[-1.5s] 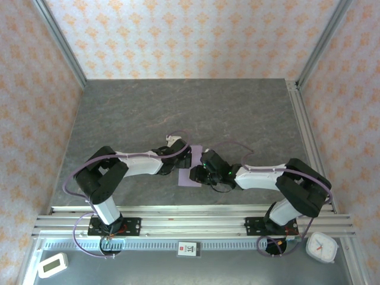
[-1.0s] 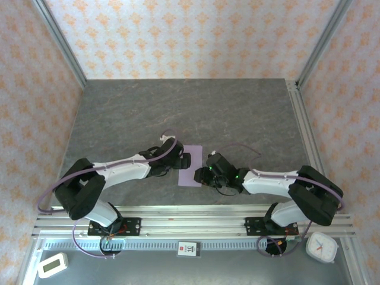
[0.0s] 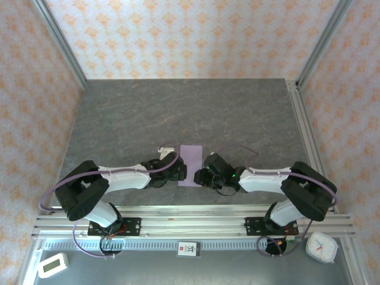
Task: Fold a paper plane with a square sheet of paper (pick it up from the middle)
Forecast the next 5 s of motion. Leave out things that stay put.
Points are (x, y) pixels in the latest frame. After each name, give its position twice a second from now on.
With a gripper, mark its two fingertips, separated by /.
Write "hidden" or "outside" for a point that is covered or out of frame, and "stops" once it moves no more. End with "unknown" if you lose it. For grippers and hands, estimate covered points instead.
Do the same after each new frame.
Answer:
robot's left gripper: (162, 169)/(182, 170) (170, 160)/(185, 160) (182, 152)/(186, 153) (181, 154)/(181, 154) stops
robot's right gripper: (196, 179)/(202, 180) (197, 180)/(204, 181) (200, 181)/(206, 183) (198, 181)/(205, 183) (197, 181)/(205, 183) (200, 174)/(208, 176) (198, 171)/(205, 174) (199, 169)/(205, 171) (198, 168)/(203, 170) (200, 173)/(204, 176) (201, 172)/(204, 173)

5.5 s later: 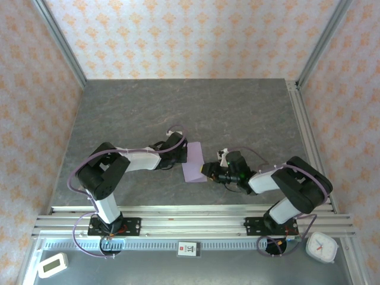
robot's right gripper: (200, 170)/(204, 172) (199, 169)/(203, 172) (198, 168)/(201, 171) (199, 158)/(203, 161) (200, 157)/(203, 159) (205, 156)/(208, 159) (207, 168)/(212, 170) (203, 173)/(208, 175) (202, 174)/(207, 177) (200, 171)/(204, 173) (199, 169)/(202, 171)

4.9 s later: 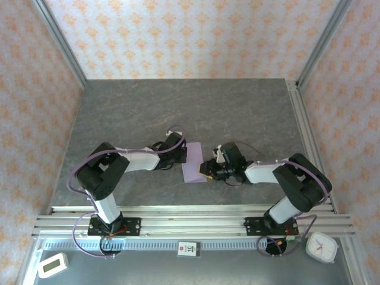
purple folded paper: (193, 163) (193, 163) (193, 163) (191, 162) (189, 162) (189, 161) (189, 161) (189, 161) (189, 160) stops
robot's left gripper: (182, 154)/(182, 154) (182, 154)/(182, 154) (182, 154)/(182, 154) (180, 154)/(180, 155) (180, 154)/(180, 154) (174, 154)/(185, 155) (181, 169)/(196, 177) (181, 171)/(195, 181) (184, 169)/(195, 176) (189, 170)/(191, 171) (180, 168)/(192, 175)
robot's right gripper: (199, 171)/(203, 173) (200, 166)/(204, 168) (200, 167)/(203, 169) (200, 165)/(203, 167) (198, 164)/(201, 165) (197, 163)/(199, 164) stops

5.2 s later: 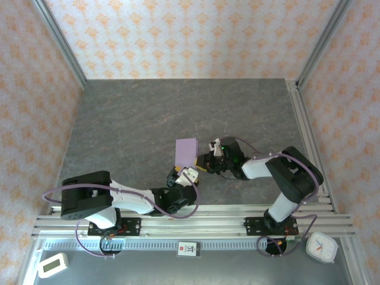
robot's left gripper: (180, 168)/(193, 176) (180, 170)/(192, 178) (179, 168)/(190, 175) (184, 168)/(184, 168) (181, 163)/(181, 163) (185, 164)/(185, 164) (191, 169)/(191, 169) (195, 170)/(195, 170) (196, 171)/(197, 171) (194, 174)/(194, 174) (198, 170)/(198, 170)
robot's right gripper: (194, 164)/(196, 165) (191, 162)/(193, 163) (190, 162)/(192, 163) (190, 161)/(191, 162) (190, 161)/(192, 162) (197, 144)/(199, 146) (195, 144)/(197, 145) (193, 147)/(193, 147) (191, 143)/(191, 143) (190, 145)/(190, 145) (193, 149)/(193, 149)

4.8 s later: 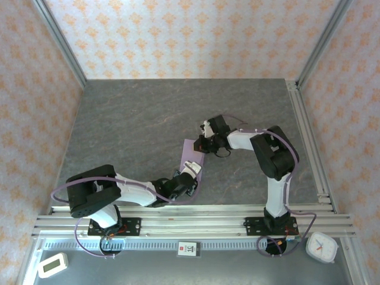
robot's left gripper: (195, 174)/(195, 174) (199, 169)/(199, 169) (193, 176)/(193, 176) (196, 172)/(196, 172) (190, 175)/(190, 175) (188, 172)/(188, 172) (188, 166)/(188, 166) (186, 164)/(186, 164) (183, 163)/(183, 163) stops

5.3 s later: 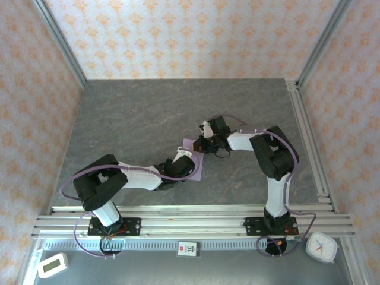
robot's left gripper: (180, 162)/(180, 162) (180, 162)/(180, 162) (181, 162)/(181, 162) (181, 162)/(181, 162) (182, 161)/(182, 161) (182, 161)/(183, 161) (183, 161)/(183, 161) (183, 161)/(183, 161) (184, 160)/(184, 160) (185, 160)/(185, 160) (188, 161)/(188, 161)
robot's right gripper: (193, 150)/(193, 150) (193, 150)/(193, 150) (194, 147)/(195, 147) (194, 154)/(194, 154) (190, 156)/(190, 156) (192, 158)/(192, 158) (196, 158)/(196, 158) (197, 153)/(197, 153) (200, 156)/(200, 156) (195, 155)/(195, 155) (195, 162)/(195, 162)

